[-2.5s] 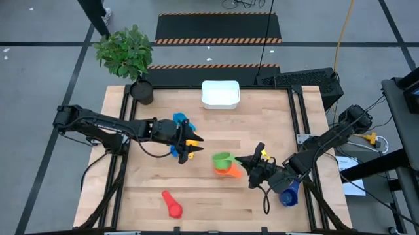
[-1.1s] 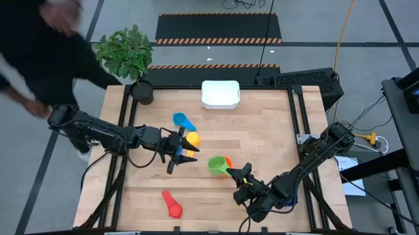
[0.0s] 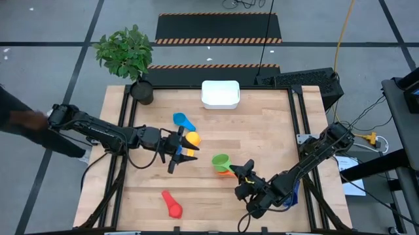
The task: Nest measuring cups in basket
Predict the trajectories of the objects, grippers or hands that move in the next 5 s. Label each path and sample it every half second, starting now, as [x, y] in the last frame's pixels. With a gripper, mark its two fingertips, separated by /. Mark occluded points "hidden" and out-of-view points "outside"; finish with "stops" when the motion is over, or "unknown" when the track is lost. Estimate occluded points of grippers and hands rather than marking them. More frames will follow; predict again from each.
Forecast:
robot's right gripper: [231, 166]/[231, 166] [230, 167]/[230, 167] [229, 169]/[228, 167] [231, 172]/[230, 166] [234, 174]/[235, 166] [234, 177]/[238, 167] [232, 178]/[238, 166] [228, 179]/[235, 167] [229, 176]/[237, 164] [232, 173]/[237, 165] [233, 172]/[236, 167]

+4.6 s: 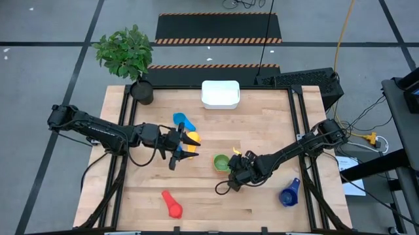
robot's right gripper: [232, 173]/[236, 166] [232, 173]/[236, 167] [236, 176]/[241, 166] [247, 178]/[248, 166] [260, 173]/[261, 161] [274, 178]/[273, 167] [290, 188]/[289, 181] [291, 189]/[290, 183] [296, 191]/[295, 189] [292, 190]/[292, 190] [294, 193]/[293, 188]

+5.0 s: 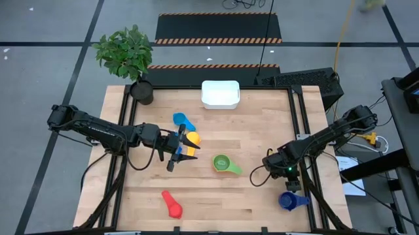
dark blue measuring cup: [292, 201] [292, 202] [291, 209] [293, 215] [294, 215] [293, 217] [293, 217] [291, 219] [291, 220] [288, 219] [273, 209]
robot's right gripper: [294, 193]/[293, 188] [299, 198]/[298, 192] [298, 207]/[297, 201] [297, 212]/[297, 206] [300, 213]/[299, 209] [297, 214]/[296, 211] [299, 214]/[299, 210] [299, 218]/[298, 212] [300, 222]/[299, 217] [299, 228]/[299, 226] [276, 217]/[276, 217]

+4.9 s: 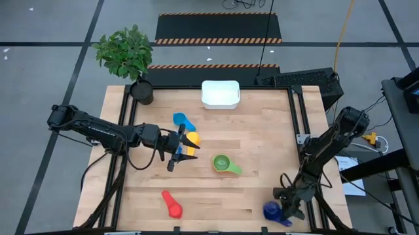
dark blue measuring cup: [276, 213] [261, 192] [257, 190] [264, 188] [266, 186] [255, 179] [245, 170] [243, 170] [245, 174] [245, 176] [246, 178]
robot's left gripper: [200, 148]/[198, 158] [200, 137]/[201, 145] [216, 140]/[218, 148] [242, 149]/[246, 158] [244, 160]/[249, 169] [245, 155]/[251, 163] [235, 157]/[239, 165] [226, 157]/[231, 166] [232, 157]/[237, 168] [231, 161]/[237, 172] [234, 162]/[241, 171]
robot's right gripper: [281, 222]/[281, 222] [259, 201]/[259, 201] [254, 195]/[254, 195] [261, 198]/[261, 198] [264, 193]/[264, 193] [253, 186]/[253, 186] [242, 176]/[242, 176] [247, 177]/[247, 177] [250, 181]/[250, 181] stops

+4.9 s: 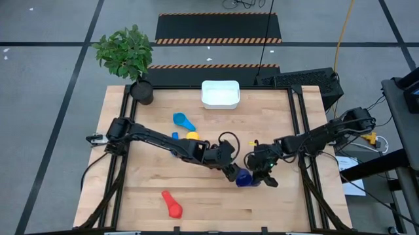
dark blue measuring cup: [246, 178] [244, 174] [244, 175] [244, 175] [237, 168] [239, 169] [242, 170] stops
robot's left gripper: [232, 160]/[240, 170] [235, 171]/[240, 179] [235, 173]/[238, 178] [236, 175]/[236, 176] [229, 170]/[229, 170] [224, 163]/[224, 163] [235, 169]/[235, 170] [233, 176]/[233, 176] [227, 176]/[227, 176] [228, 171]/[228, 172] [228, 171]/[228, 171]
robot's right gripper: [251, 184]/[251, 184] [249, 180]/[249, 180] [249, 181]/[249, 181] [249, 180]/[249, 180] [250, 171]/[246, 162] [253, 162]/[251, 154] [261, 166]/[263, 164] [263, 168]/[269, 172] [260, 170]/[264, 176] [261, 178]/[266, 185] [261, 177]/[263, 181]

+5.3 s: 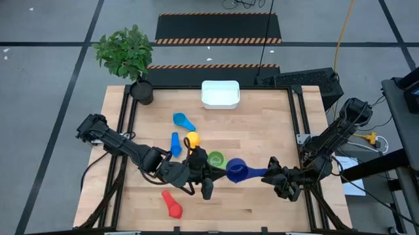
dark blue measuring cup: [242, 171] [242, 172] [241, 172] [241, 173] [240, 174] [233, 164] [227, 154] [218, 158] stops
robot's left gripper: [227, 172]/[227, 172] [228, 173]/[228, 174] [227, 173]/[227, 173] [227, 174]/[227, 174] [224, 168]/[226, 173] [209, 138]/[220, 153] [203, 139]/[211, 147] [204, 140]/[211, 147] [204, 146]/[210, 153] [204, 149]/[211, 156] [204, 150]/[211, 157]
robot's right gripper: [260, 176]/[263, 180] [259, 176]/[262, 180] [260, 173]/[264, 180] [260, 175]/[264, 181] [262, 178]/[262, 178] [254, 162]/[254, 162] [244, 152]/[244, 152] [230, 161]/[230, 161] [230, 159]/[230, 159] [230, 162]/[230, 161] [229, 168]/[229, 166]

